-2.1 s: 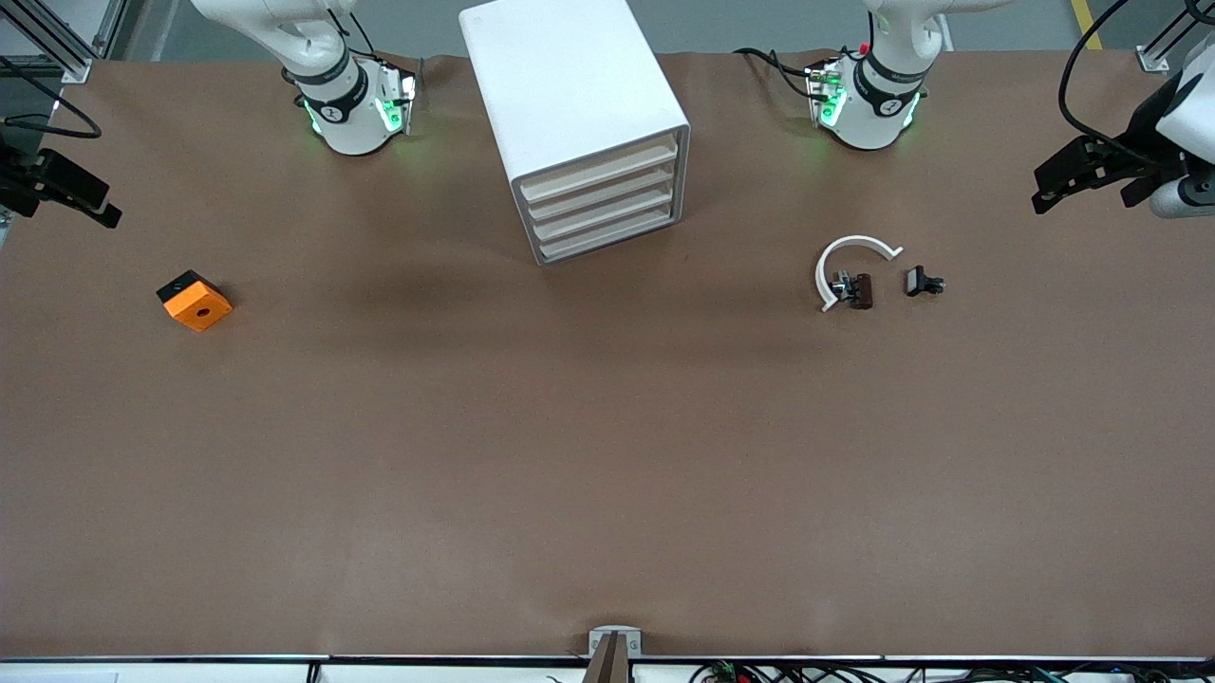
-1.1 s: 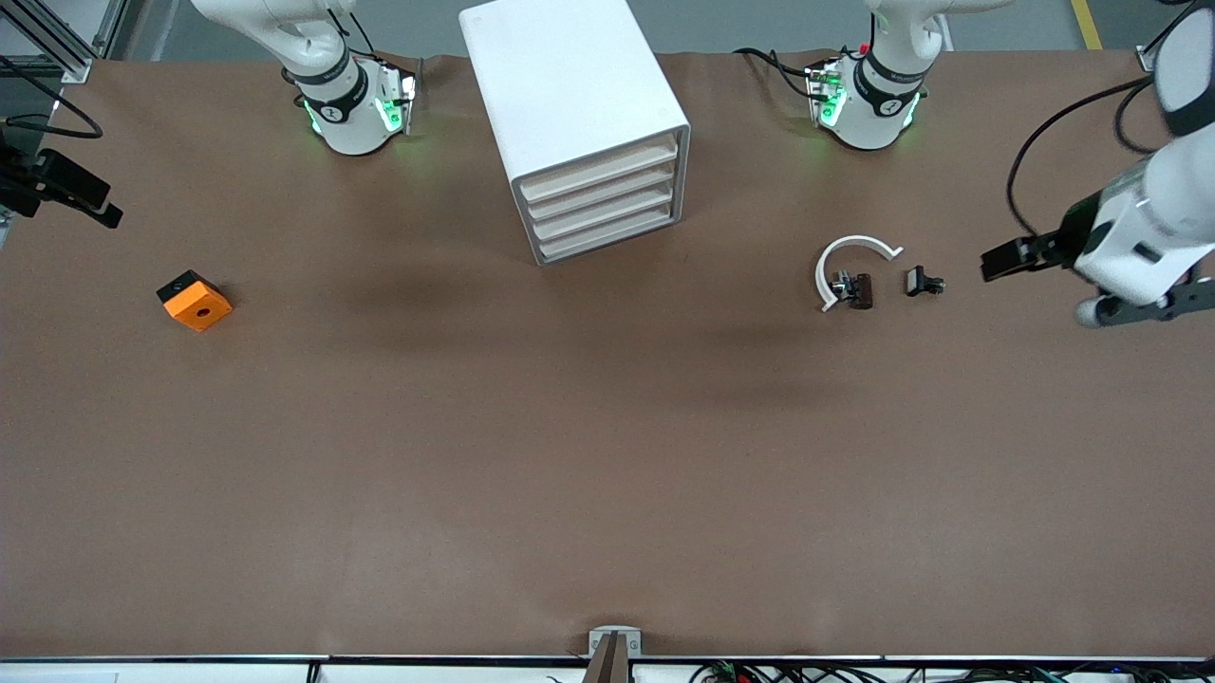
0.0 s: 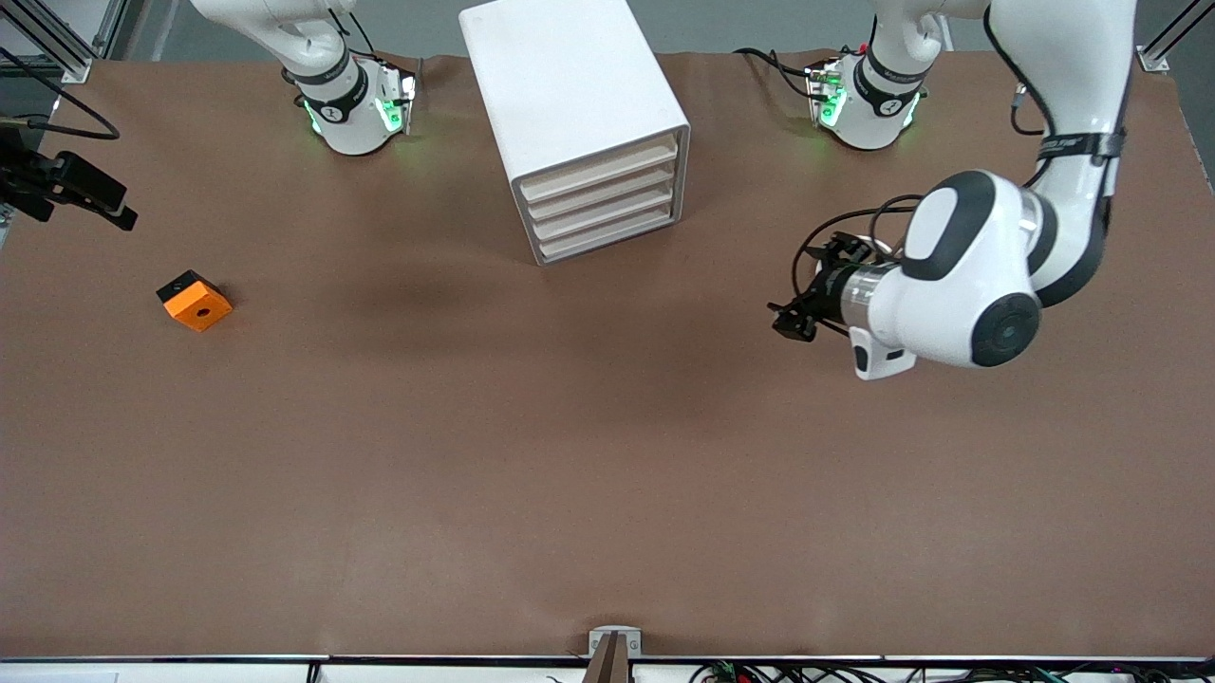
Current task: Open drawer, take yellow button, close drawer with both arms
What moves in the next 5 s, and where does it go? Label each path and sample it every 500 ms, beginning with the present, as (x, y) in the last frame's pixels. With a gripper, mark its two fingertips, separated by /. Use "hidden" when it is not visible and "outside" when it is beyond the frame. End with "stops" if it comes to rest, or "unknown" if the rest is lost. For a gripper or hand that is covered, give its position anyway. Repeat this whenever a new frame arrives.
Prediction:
white drawer: (581, 104) (581, 104) (581, 104) (581, 104) (583, 111) (588, 126) (595, 146) (611, 185) (617, 201) stops
yellow button with black body: hidden hidden hidden hidden hidden hidden (610, 159) (624, 197) (628, 214) stops
robot's left gripper: (770, 305)/(803, 253) (690, 283)/(696, 228) (633, 252)/(632, 205) (616, 223)/(612, 183) (608, 187)/(604, 163) (604, 172)/(603, 166) (619, 198)/(617, 193) (638, 242)/(636, 237) (650, 267)/(646, 251) (682, 321)/(675, 280) (741, 359)/(735, 310)
robot's right gripper: (54, 216)/(131, 224) (79, 230)/(157, 235) (103, 242)/(182, 245) (152, 244)/(226, 247) (263, 208)/(331, 226) (330, 181)/(394, 207) (369, 174)/(429, 206) (459, 165)/(510, 206) (548, 172)/(592, 213) (576, 206)/(618, 245) (589, 206)/(624, 249)

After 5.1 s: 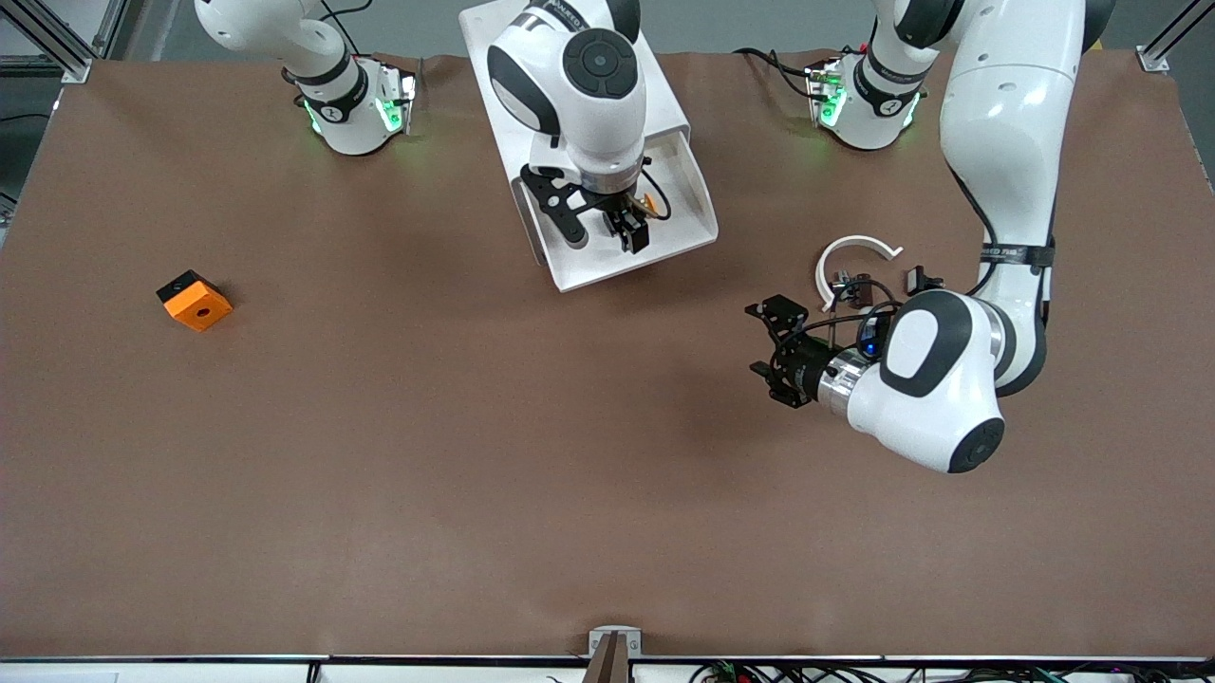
white drawer: (617, 201) (617, 201) (617, 201) (617, 201) (617, 201) (606, 176) (591, 133) (582, 110) stops
yellow button with black body: (628, 214) (628, 214) (633, 213) (637, 213) (568, 194) (399, 216) (274, 276) (223, 328) (220, 357) (234, 362) (250, 368)
robot's left gripper: (753, 362)/(748, 310) (745, 377)/(757, 321) (725, 363)/(758, 316) (698, 319)/(739, 281) (665, 297)/(708, 266) (627, 256)/(675, 234) (602, 213)/(651, 197) (595, 195)/(644, 181) (596, 196)/(645, 182) (643, 263)/(691, 241) (741, 325)/(790, 297)
robot's right gripper: (594, 201)/(627, 245) (593, 199)/(625, 242) (606, 217)/(620, 236) (613, 215)/(627, 234) (556, 198)/(577, 215) (373, 228)/(401, 237) (254, 299)/(282, 302) (199, 353)/(226, 353) (204, 378)/(228, 377) (219, 382)/(241, 381) (239, 385)/(259, 384)

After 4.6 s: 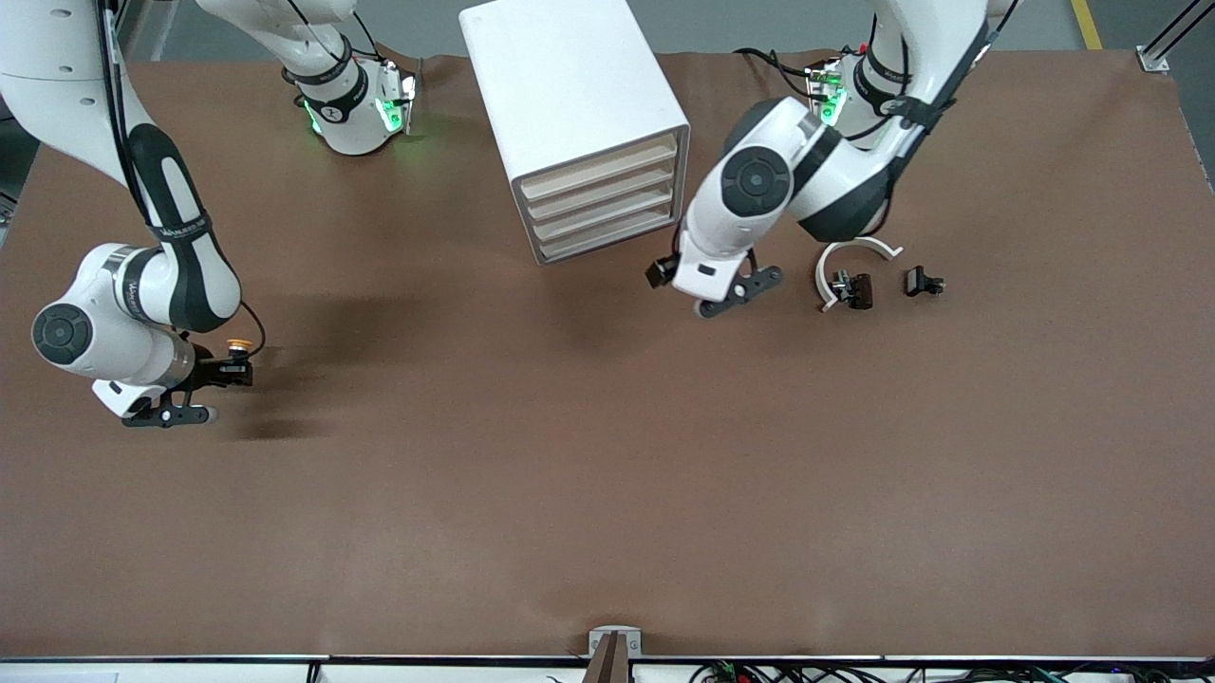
robot's left gripper: (663, 280)/(711, 256) (775, 337)/(825, 309) (911, 349)/(967, 322) (1014, 328)/(1079, 307) (1032, 278)/(1108, 265) (1028, 222)/(1105, 211) (1017, 226)/(1093, 216) (1003, 222)/(1077, 215) (984, 219)/(1059, 213) (1002, 223)/(1078, 216) (1003, 241)/(1080, 234)
robot's right gripper: (224, 381)/(246, 380) (241, 386)/(261, 385) (230, 388)/(266, 386) (215, 383)/(264, 379) (195, 345)/(248, 343) (145, 305)/(206, 302) (110, 285)/(178, 284) (59, 264)/(134, 265) stops

